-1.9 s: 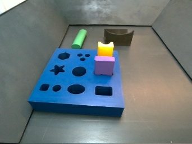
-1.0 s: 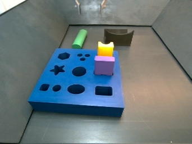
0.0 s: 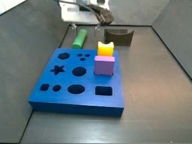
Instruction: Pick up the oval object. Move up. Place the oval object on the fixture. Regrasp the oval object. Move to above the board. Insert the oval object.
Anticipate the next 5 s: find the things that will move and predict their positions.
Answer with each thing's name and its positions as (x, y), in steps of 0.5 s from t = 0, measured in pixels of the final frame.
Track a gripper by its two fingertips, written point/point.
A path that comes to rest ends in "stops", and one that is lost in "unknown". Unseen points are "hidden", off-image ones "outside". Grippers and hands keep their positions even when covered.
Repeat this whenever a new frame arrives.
green oval peg: (80, 39) (81, 39) (83, 39) (84, 39) (85, 36) (84, 26) (84, 15) (83, 3) (91, 2) (101, 4) (111, 6)
gripper: (95, 37)/(78, 36) (90, 42)/(80, 41) (89, 41)/(82, 41) (90, 41)/(82, 41) (90, 38)/(83, 38) (90, 29)/(82, 29) (90, 18)/(82, 18) (90, 4)/(80, 4) (97, 5)/(88, 5) (107, 7)/(98, 8) (116, 9)/(107, 10)

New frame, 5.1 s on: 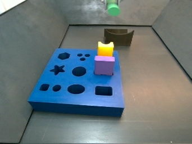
green oval peg: (112, 6) (123, 0) (121, 0) (121, 1) (121, 14) (120, 29) (119, 32) stops
gripper: (117, 9)/(108, 10) (126, 4)/(116, 5) (127, 4)/(118, 4) (127, 4)/(118, 4) (125, 20)/(116, 20) (124, 33)/(116, 33) (127, 34)/(112, 34) (131, 25)/(113, 25) (134, 11)/(114, 11) (123, 12)/(102, 11) (111, 12)/(91, 11)

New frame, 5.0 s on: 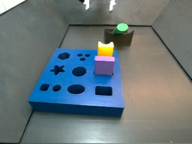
gripper: (111, 12)/(91, 11) (104, 31)/(85, 28) (102, 34)/(86, 26) (100, 35)/(89, 23) (99, 35)/(93, 19) (95, 35)/(96, 16) (93, 35)/(96, 15) (94, 35)/(95, 15) (100, 34)/(101, 15) (109, 35)/(109, 15) (115, 35)/(115, 15)

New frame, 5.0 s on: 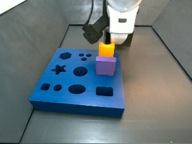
green oval peg: hidden (119, 32) (120, 18) (121, 5) hidden hidden hidden hidden (83, 0) (84, 3) (87, 5)
gripper: (115, 35)/(115, 15) (119, 35)/(120, 15) (120, 24)/(121, 15) (121, 8)/outside outside outside outside outside outside outside outside

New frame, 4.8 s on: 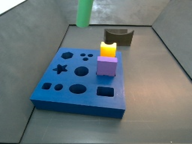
green oval peg: (85, 4) (90, 5) (86, 16) (85, 23) (86, 34) (85, 45) (82, 54) (76, 60) (70, 65) (68, 71) (71, 78)
blue board with shaped holes: (81, 81) (81, 81) (81, 81) (81, 81) (81, 81) (81, 81) (81, 81) (81, 82) (80, 82) (80, 85) (80, 88)
yellow arch block: (108, 51) (108, 51) (108, 51) (108, 51) (108, 51) (108, 51) (108, 51) (108, 51) (108, 51) (109, 53) (110, 56)
purple block: (107, 66) (107, 66) (107, 66) (107, 66) (107, 66) (107, 66) (107, 66) (106, 67) (106, 67) (106, 70) (107, 73)
gripper: outside outside outside outside (91, 13)/(80, 10) (87, 39)/(83, 32) (80, 46)/(80, 38) (74, 51)/(76, 42) (55, 62)/(61, 53) (59, 69)/(65, 59) (60, 75)/(66, 63)

